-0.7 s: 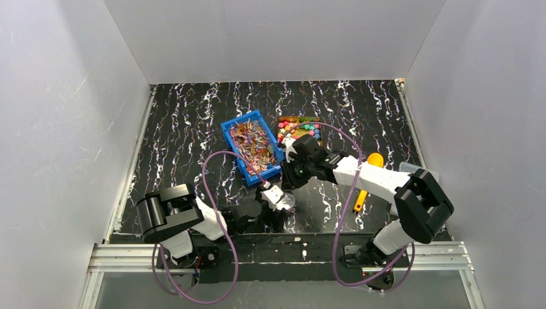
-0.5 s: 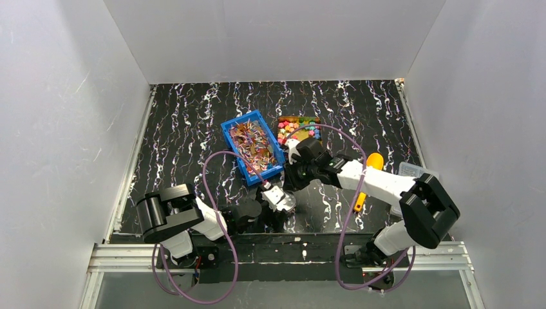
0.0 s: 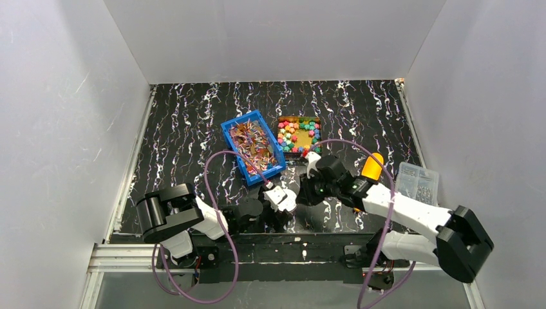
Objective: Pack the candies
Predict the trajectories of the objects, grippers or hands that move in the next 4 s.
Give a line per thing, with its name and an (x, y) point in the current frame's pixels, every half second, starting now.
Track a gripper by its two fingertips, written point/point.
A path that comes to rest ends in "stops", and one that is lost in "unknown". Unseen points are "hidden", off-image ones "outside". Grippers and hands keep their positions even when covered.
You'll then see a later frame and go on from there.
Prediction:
robot's left gripper: (280, 200)/(291, 216) (278, 194)/(291, 209) (271, 196)/(286, 213) (267, 205)/(281, 225) (264, 195)/(281, 214) (239, 164)/(262, 177) (206, 157)/(231, 161) (197, 171)/(221, 176) (197, 177)/(221, 183)
robot's right gripper: (296, 201)/(298, 199) (305, 211)/(310, 209) (303, 207)/(309, 205) (299, 201)/(308, 198) (293, 182)/(314, 174) (300, 155)/(325, 149) (341, 138)/(366, 142) (343, 157)/(367, 158) (346, 160)/(370, 160)

